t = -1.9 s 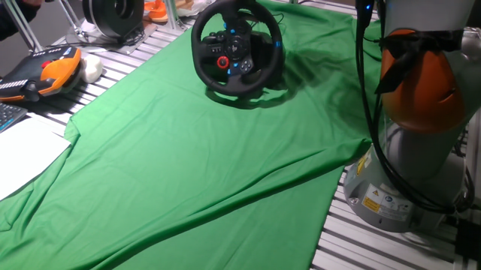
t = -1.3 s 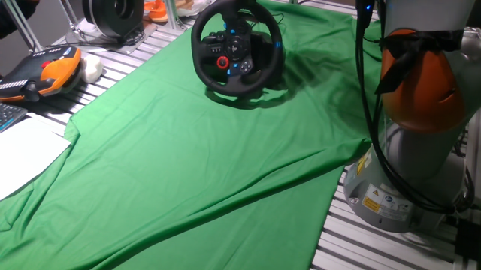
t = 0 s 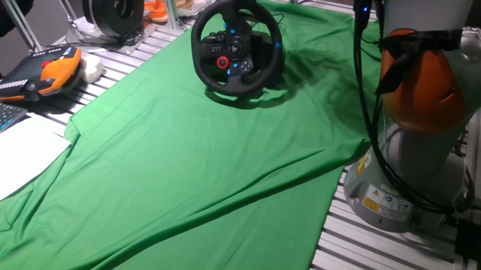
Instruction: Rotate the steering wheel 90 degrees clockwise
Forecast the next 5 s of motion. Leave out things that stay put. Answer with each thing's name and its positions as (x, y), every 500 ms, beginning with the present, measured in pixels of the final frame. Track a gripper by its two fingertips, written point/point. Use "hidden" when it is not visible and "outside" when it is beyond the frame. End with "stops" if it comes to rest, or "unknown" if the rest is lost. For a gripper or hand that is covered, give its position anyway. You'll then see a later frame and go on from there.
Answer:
black steering wheel: (238, 48) (238, 48) (238, 49) (237, 49) (237, 49) (232, 48) (227, 46) (224, 46) (222, 45) (220, 44) (219, 43)
robot gripper: (240, 11)/(245, 2) (244, 13)/(250, 4) (249, 15)/(256, 7) (252, 18)/(260, 9) (255, 19)/(263, 12) (255, 22)/(264, 16) (255, 25)/(265, 19) (254, 25)/(265, 20) (253, 27)/(264, 22) (253, 32)/(265, 29) (253, 35)/(264, 33)

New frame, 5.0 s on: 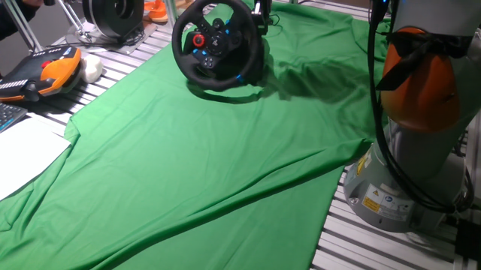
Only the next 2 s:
robot gripper: (253, 35)/(264, 33) (251, 38)/(262, 36) (250, 28)/(262, 27) (250, 18)/(261, 18) (249, 9)/(260, 9)

